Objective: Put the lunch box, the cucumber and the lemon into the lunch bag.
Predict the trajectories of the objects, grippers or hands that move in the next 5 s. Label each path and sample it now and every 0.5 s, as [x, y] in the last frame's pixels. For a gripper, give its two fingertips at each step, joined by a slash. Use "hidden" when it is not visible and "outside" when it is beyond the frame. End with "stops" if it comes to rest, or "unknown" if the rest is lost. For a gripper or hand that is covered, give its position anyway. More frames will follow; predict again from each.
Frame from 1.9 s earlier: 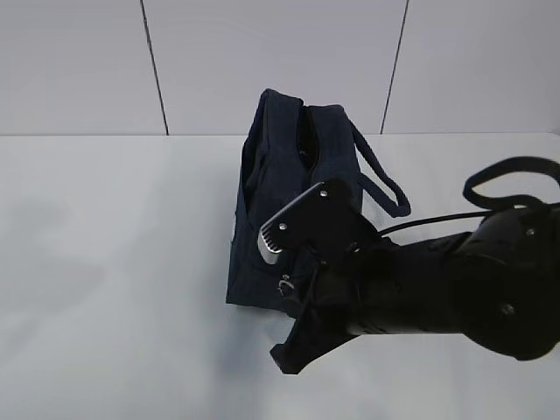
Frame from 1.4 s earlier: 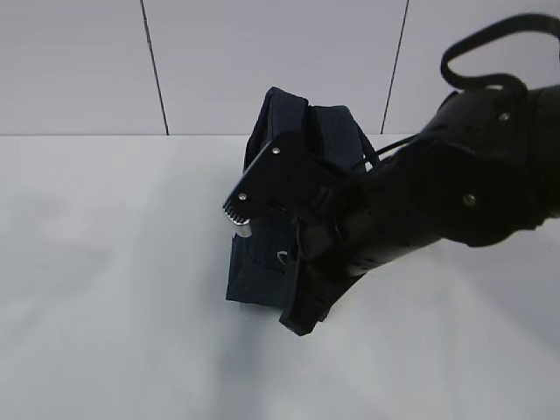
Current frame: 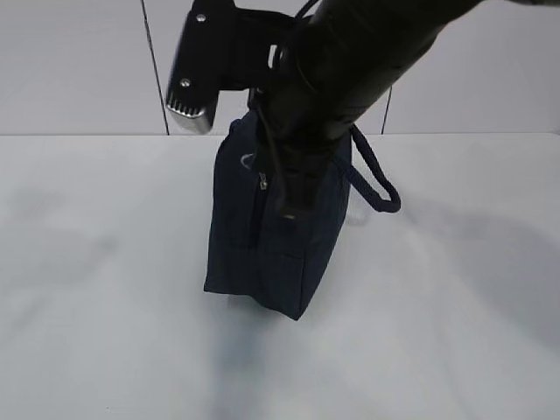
dark blue lunch bag: [280, 212] [277, 227] [276, 229] [276, 226] [265, 223] [258, 220] stops
robot's left gripper: outside outside outside outside outside outside outside/[6, 144] [93, 161]/[133, 170] [105, 162]/[145, 170] [122, 180]/[155, 198] [130, 145]/[154, 161]
robot's right gripper: [261, 162]/[261, 162] [232, 196]/[232, 196] [238, 196]/[238, 195] [239, 186]/[240, 186] [227, 169]/[228, 169] [228, 127]/[228, 127] [229, 135]/[229, 135] [228, 135]/[228, 134] [228, 136]/[228, 136] [225, 142]/[225, 142] [225, 147]/[226, 146]

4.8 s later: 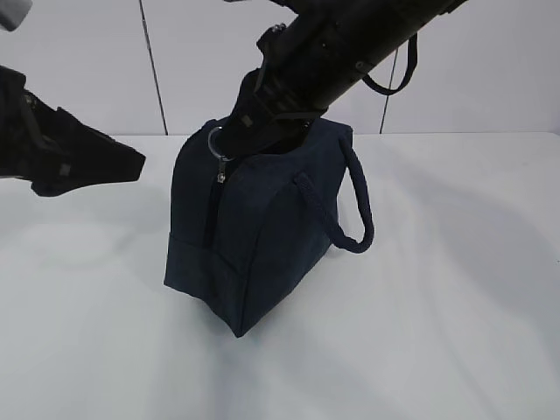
robot's left gripper: [113, 149]/[140, 165] [161, 150]/[182, 165] [181, 154]/[195, 163] [196, 162]/[198, 163] [199, 164]/[199, 164] [199, 172]/[199, 172] [200, 182]/[201, 183] [199, 193]/[200, 193] [189, 206]/[189, 206] [187, 207]/[187, 207] [186, 211]/[186, 211]
robot's right gripper: [225, 146]/[225, 145] [224, 146]/[224, 146] [223, 146]/[223, 146] [224, 148]/[224, 147] [221, 137]/[221, 137] [228, 133]/[228, 133] [237, 116]/[238, 116] [248, 121]/[249, 121] [242, 120]/[243, 119] [239, 113]/[239, 113] [247, 134]/[247, 134]

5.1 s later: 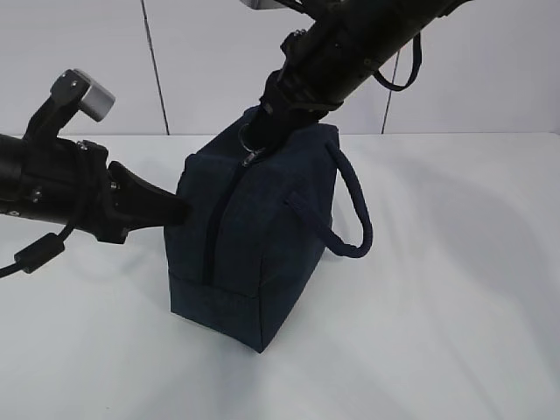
robot's left gripper: [186, 211]/[186, 211] [185, 211]/[185, 211] [190, 215]/[190, 215] [188, 218]/[188, 219] [188, 219]/[188, 219] [186, 219]/[186, 219] [190, 220]/[190, 220] [203, 225]/[203, 225] [204, 220]/[204, 220] [203, 219]/[203, 219] [204, 228]/[205, 228]
robot's right gripper: [253, 140]/[253, 139] [264, 150]/[264, 150] [267, 143]/[267, 143] [271, 122]/[272, 122] [273, 134]/[273, 134] [268, 121]/[268, 121] [254, 127]/[254, 127] [253, 131]/[253, 131] [261, 141]/[261, 141] [256, 136]/[256, 135] [256, 118]/[256, 117]

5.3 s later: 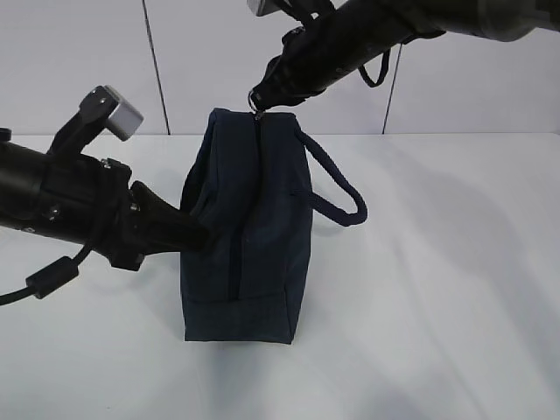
dark blue lunch bag: [248, 226] [249, 234] [248, 242] [245, 243] [244, 243] [244, 241] stops
robot's left gripper: [208, 237]/[208, 237] [216, 260]/[216, 260] [212, 271]/[212, 271] [198, 277]/[198, 277] [188, 274]/[188, 274] [196, 259]/[204, 266] [133, 91]/[162, 94] [170, 64]/[195, 59] [207, 91]/[232, 87] [217, 114]/[242, 110] [228, 125]/[248, 122]
robot's right gripper: [258, 102]/[259, 102] [251, 96]/[252, 96] [251, 103]/[251, 103] [259, 106]/[260, 106] [264, 112]/[264, 112] [263, 112]/[263, 112] [264, 113]/[264, 113] [264, 112]/[265, 112] [270, 108]/[270, 109] stops

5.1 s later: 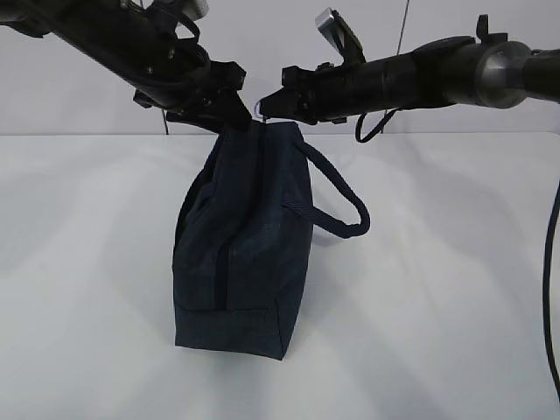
dark blue lunch bag: [246, 238] [244, 235] [242, 224] [239, 215] [235, 205] [229, 193] [226, 185] [224, 175] [224, 172] [221, 190] [211, 209]
robot's left gripper: [231, 126]/[249, 124] [240, 128]/[242, 128] [233, 115]/[234, 115] [239, 105]/[241, 105] [236, 92]/[237, 92] [238, 83]/[240, 83] [239, 75]/[240, 75] [240, 71]/[241, 71] [243, 61]/[244, 61] [231, 80]/[232, 80] [224, 102]/[226, 102]
robot's right gripper: [268, 108]/[268, 108] [269, 107]/[269, 108] [266, 105]/[267, 106] [262, 102]/[263, 102] [259, 93]/[260, 94] [283, 72]/[283, 73] [285, 95]/[285, 95] [287, 104]/[287, 104] [284, 59]/[291, 81] [290, 43]/[297, 69] [288, 32]/[300, 50]

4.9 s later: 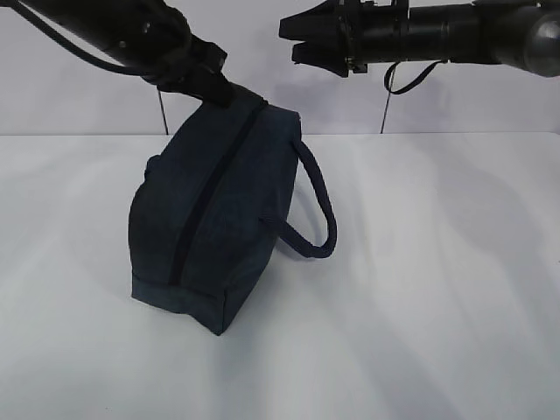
dark blue lunch bag: [216, 207] [194, 215] stops
robot's left gripper: [230, 98]/[231, 98] [182, 110]/[205, 109] [153, 146]/[182, 146] outside/[42, 69] outside outside stops
robot's right gripper: [288, 32]/[298, 51] [298, 43]/[315, 54] [318, 48]/[344, 45] [300, 58]/[336, 51] [392, 65]/[436, 51] outside outside stops

